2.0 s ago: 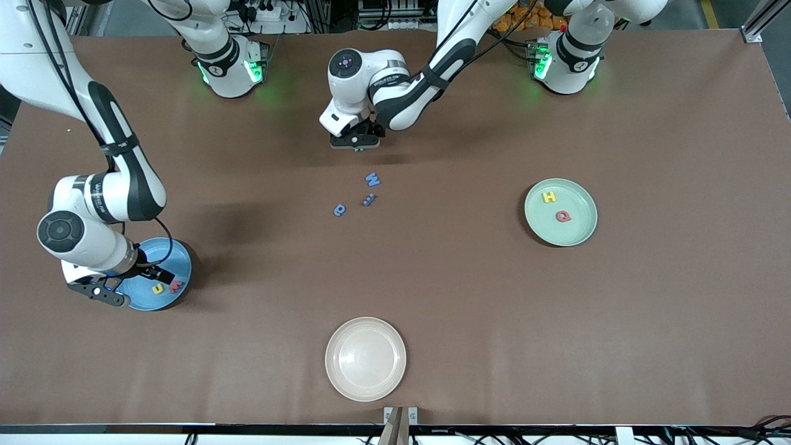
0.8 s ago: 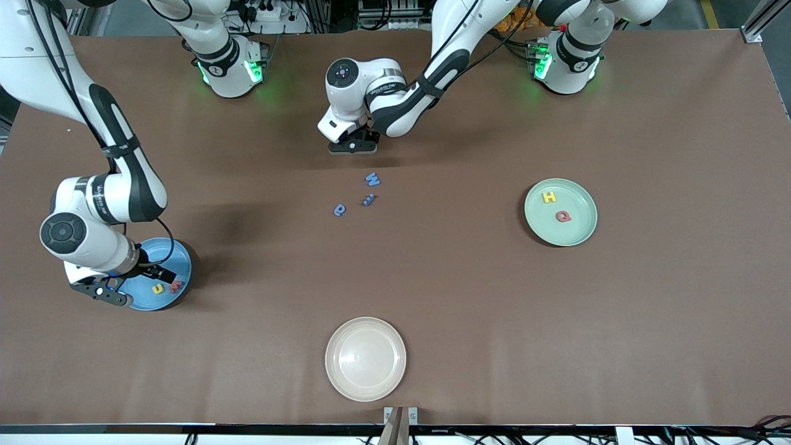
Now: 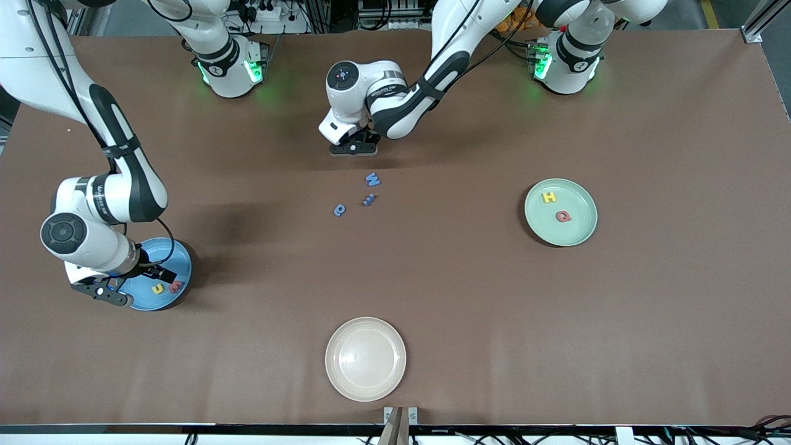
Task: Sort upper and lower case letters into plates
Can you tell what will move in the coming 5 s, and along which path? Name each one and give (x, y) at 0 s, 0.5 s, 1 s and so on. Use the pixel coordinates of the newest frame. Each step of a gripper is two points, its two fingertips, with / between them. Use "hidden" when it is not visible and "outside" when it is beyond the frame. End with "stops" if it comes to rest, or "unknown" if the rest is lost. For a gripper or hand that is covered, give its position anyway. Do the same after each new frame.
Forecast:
robot's left gripper: (351, 148)/(365, 148) (354, 148)/(362, 148) (365, 154)/(373, 154) (404, 158)/(413, 160) (444, 172)/(452, 175) (490, 198)/(498, 203) (519, 208)/(527, 213) (534, 209)/(542, 214) (533, 208)/(544, 214) (531, 207)/(545, 215) (486, 188)/(505, 199)
robot's right gripper: (137, 267)/(169, 279) (139, 267)/(170, 278) (158, 265)/(189, 277) (206, 258)/(235, 272) (280, 235)/(306, 254) (345, 198)/(371, 216) (360, 190)/(386, 206) (354, 199)/(378, 216) (354, 193)/(377, 210) stops

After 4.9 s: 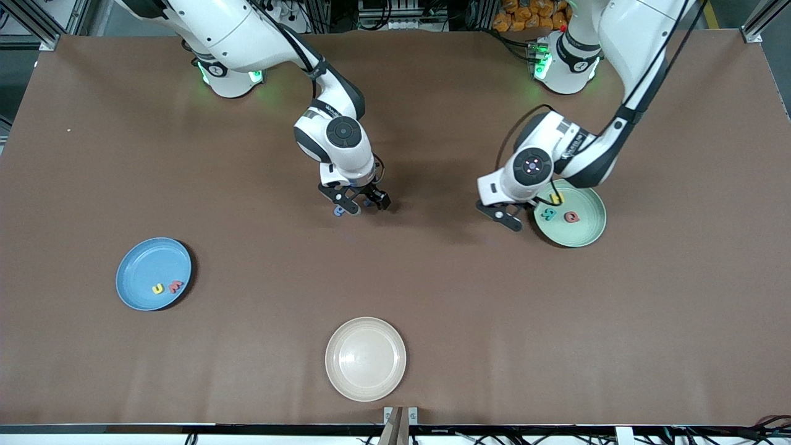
dark blue letter m: (368, 199) (368, 199) (368, 199) hidden hidden hidden hidden hidden hidden hidden (163, 253)
robot's left gripper: (497, 193)/(516, 203) (448, 174)/(476, 190) (418, 166)/(447, 180) (397, 162)/(427, 173) (383, 162)/(413, 173) (358, 164)/(385, 179) (361, 176)/(384, 193) stops
robot's right gripper: (356, 190)/(380, 206) (358, 190)/(379, 205) (369, 198)/(373, 201) (358, 213)/(360, 215) (295, 235)/(298, 237) (202, 260)/(206, 261) (142, 273)/(150, 273) (138, 265)/(170, 267) (162, 258)/(197, 263) (198, 253)/(230, 264) (226, 247)/(256, 261)

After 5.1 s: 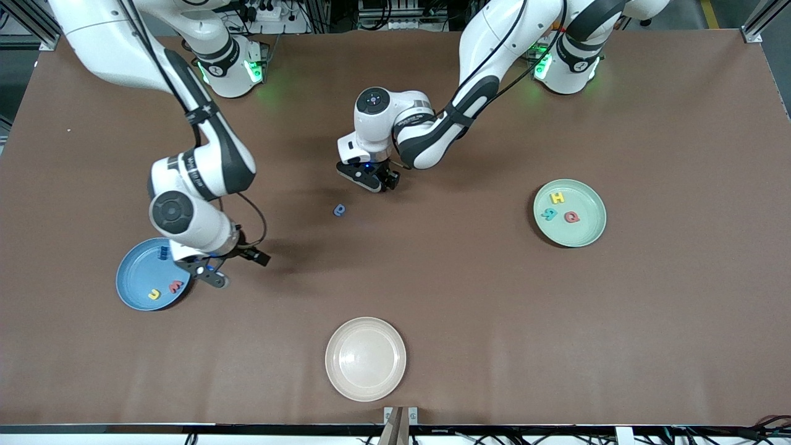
robot's left gripper: (365, 179)/(384, 188) (365, 179)/(383, 188) (366, 179)/(382, 187) (367, 179)/(379, 185) (368, 179)/(379, 184) (379, 179)/(390, 184) (409, 186)/(420, 192) (470, 199)/(481, 207) (533, 197)/(544, 205) (572, 195)/(583, 203) (577, 198)/(589, 207)
robot's right gripper: (233, 244)/(263, 259) (251, 236)/(279, 253) (253, 235)/(281, 252) (256, 234)/(283, 252) (259, 234)/(285, 253) (263, 233)/(289, 253) (292, 223)/(318, 242) (318, 205)/(343, 221) (326, 197)/(352, 210) (326, 202)/(352, 215) (328, 205)/(351, 217)

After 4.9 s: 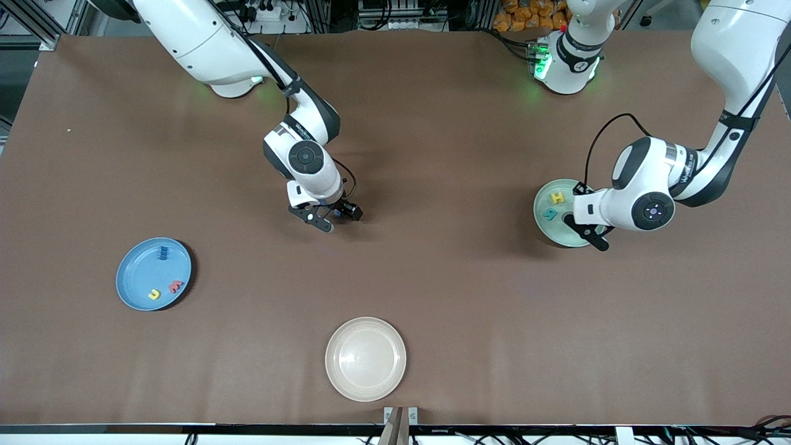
blue letter g: (340, 210) hidden hidden hidden hidden (173, 272) stops
robot's left gripper: (580, 198)/(591, 206) (570, 197)/(593, 216) (571, 215)/(609, 229) (608, 222)/(654, 238) (610, 219)/(656, 236) (595, 213)/(643, 226) (599, 200)/(649, 210) (616, 192)/(668, 200) (613, 187)/(663, 191) (611, 185)/(661, 188) (622, 177)/(672, 178)
robot's right gripper: (327, 203)/(352, 217) (338, 212)/(346, 216) (334, 222)/(341, 226) (236, 256)/(245, 258) (164, 267)/(175, 268) (143, 258)/(176, 260) (92, 212)/(137, 209) (54, 176)/(105, 170) (27, 154)/(81, 150) (21, 154)/(76, 151) (20, 154)/(74, 151)

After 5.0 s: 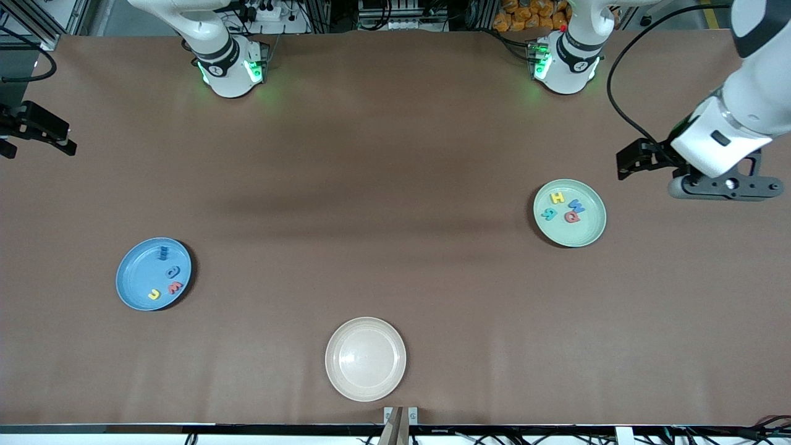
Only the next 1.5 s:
robot's left gripper: (621, 177)/(672, 178) (649, 179)/(700, 177) (649, 172)/(700, 171) (642, 167)/(693, 166)

